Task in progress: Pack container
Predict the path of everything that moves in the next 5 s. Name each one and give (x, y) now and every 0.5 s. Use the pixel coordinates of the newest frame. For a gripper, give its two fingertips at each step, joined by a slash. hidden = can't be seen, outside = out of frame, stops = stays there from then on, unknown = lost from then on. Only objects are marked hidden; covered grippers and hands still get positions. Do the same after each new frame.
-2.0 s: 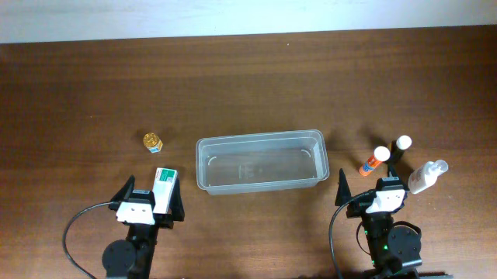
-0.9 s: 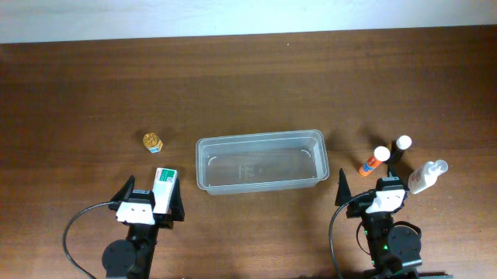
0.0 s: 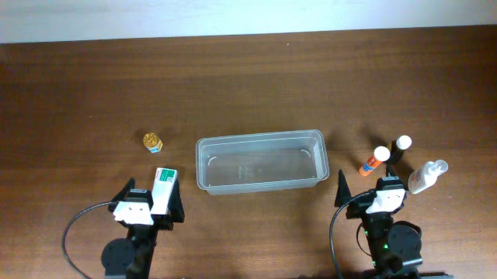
orange tube with white cap: (374, 161) (374, 161) (374, 161) (374, 161) (374, 161) (374, 161) (336, 135) (313, 143) (308, 144) stops
robot's left gripper: (135, 180)/(176, 182) (117, 171)/(162, 169) (124, 168)/(167, 163) (127, 169)/(169, 164) stops
robot's right gripper: (342, 172)/(382, 168) (354, 151)/(399, 150) (371, 132)/(414, 140) (360, 151)/(393, 159) (368, 160)/(378, 163) (370, 160)/(375, 161) (337, 135)/(342, 134) (308, 149)/(313, 148) (302, 149)/(315, 146) (350, 107)/(382, 109) (388, 131)/(417, 142)

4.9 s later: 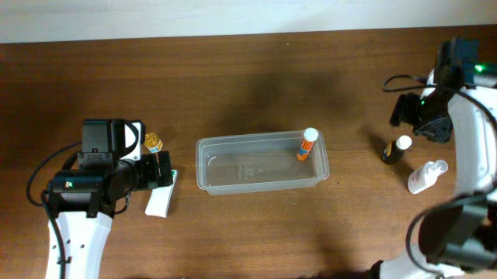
dark bottle with white cap: (397, 150) (397, 150) (397, 150) (390, 144) hidden hidden (314, 167) stops
white bottle with clear cap: (426, 177) (426, 177) (426, 177) (426, 177) (426, 177) (426, 177) (426, 177) (426, 177) (426, 177) (426, 177) (416, 178)
robot's right gripper: (392, 125)/(422, 136) (380, 140)/(406, 149) (395, 144)/(399, 146) (389, 142)/(394, 143) (334, 153)/(339, 152) (316, 168)/(321, 168) (312, 167)/(327, 166) (405, 123)/(441, 140) (420, 161)/(447, 182) (426, 168)/(432, 173) (417, 170)/(421, 173)

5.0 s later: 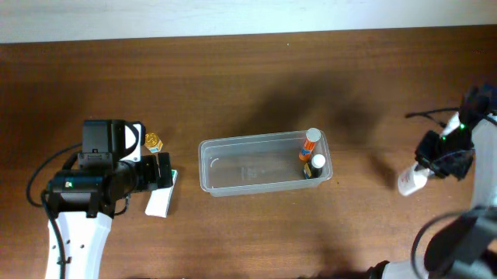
white bottle with clear cap: (416, 178) (339, 153) (302, 147) (295, 153) stops
white and green box: (162, 192) (162, 192) (162, 192) (162, 192) (162, 192) (162, 192) (160, 192) (159, 194) hidden (251, 163) (248, 169)
robot's left gripper: (127, 173)/(169, 167) (127, 173)/(169, 167) (127, 173)/(169, 167) (127, 173)/(169, 167) (127, 173)/(169, 168) (130, 171)/(170, 167) (143, 191)/(177, 189) (153, 195)/(165, 194) (193, 126)/(205, 131) (249, 150)/(256, 161) (218, 128)/(246, 157)
robot's right gripper: (417, 170)/(421, 173) (345, 149)/(350, 149) (301, 147)/(305, 147) (291, 148)/(304, 147) (292, 140)/(316, 138) (383, 134)/(422, 145) (382, 139)/(420, 148) stops

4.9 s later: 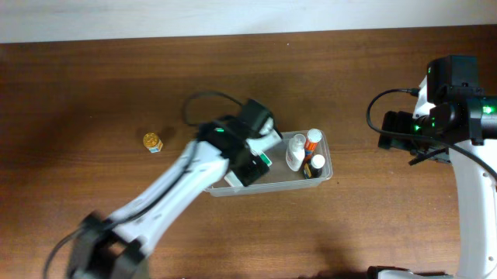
small jar with gold lid: (153, 143) (153, 143) (153, 143) (153, 144) (155, 144) hidden (222, 162) (229, 161) stops
robot's left gripper: (235, 142)/(256, 171) (122, 119)/(162, 121) (139, 141)/(172, 140) (149, 143)/(166, 142) (151, 148)/(164, 147) (209, 130)/(224, 136) (220, 157)/(234, 161) (201, 141)/(237, 151) (118, 120)/(160, 114) (102, 144)/(147, 137) (91, 203)/(142, 196)
robot's right gripper: (382, 139)/(420, 148) (382, 139)/(420, 148) (382, 139)/(420, 148) (382, 139)/(420, 148) (382, 139)/(420, 148) (382, 139)/(420, 148) (382, 139)/(420, 148) (382, 140)/(420, 148) (366, 116)/(408, 122) (368, 121)/(412, 125) (378, 194)/(427, 195)

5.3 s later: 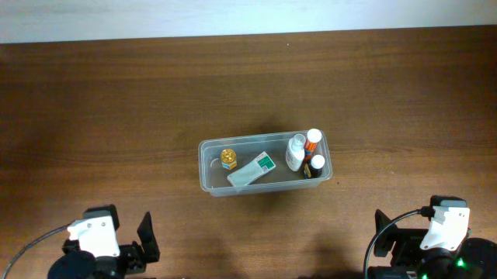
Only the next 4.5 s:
robot's left gripper: (99, 221)/(148, 214) (101, 224)/(149, 217) (101, 225)/(149, 217) (101, 225)/(149, 217) (101, 225)/(149, 217) (114, 193)/(157, 188) (130, 179)/(171, 179) stops
robot's right gripper: (377, 212)/(426, 213) (373, 190)/(422, 188) (351, 167)/(394, 162) (348, 171)/(388, 166) stops

